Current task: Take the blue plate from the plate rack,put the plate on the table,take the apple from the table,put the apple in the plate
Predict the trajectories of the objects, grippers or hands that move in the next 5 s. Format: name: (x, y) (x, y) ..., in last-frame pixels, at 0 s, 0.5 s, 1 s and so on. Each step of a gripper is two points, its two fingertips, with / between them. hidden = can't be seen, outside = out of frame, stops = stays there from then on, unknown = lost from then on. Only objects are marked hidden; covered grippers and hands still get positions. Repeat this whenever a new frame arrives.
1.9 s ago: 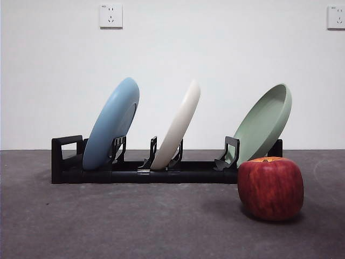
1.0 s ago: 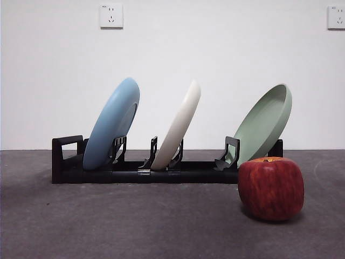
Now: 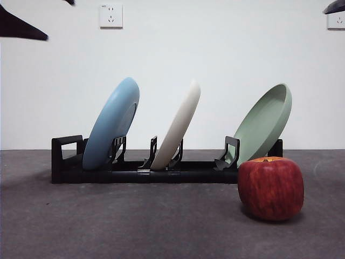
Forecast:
blue plate: (111, 124) (111, 124) (111, 124) (113, 123) (117, 104) (120, 47) (83, 8) (95, 24) (112, 116) (127, 183) (129, 202)
left gripper: (47, 38)/(74, 4) (92, 58)/(119, 36) (112, 80)/(139, 67) (120, 91)/(140, 87) (131, 70)/(140, 72) outside outside outside (152, 111)/(160, 118) (165, 179)/(172, 191) (160, 153)/(192, 173)

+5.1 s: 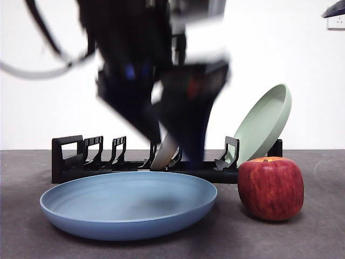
red apple: (271, 188) (271, 188) (271, 188) (271, 188) (247, 163) (191, 102) (148, 132) (138, 180) (128, 181) stops
right gripper: (322, 16)/(344, 51) (312, 29)/(344, 64) (249, 68)/(301, 89) (238, 167)/(295, 162) (214, 171)/(274, 164) (162, 106)/(212, 115) (122, 139)/(172, 142) (112, 191)/(165, 186) (99, 170)/(163, 170) outside outside

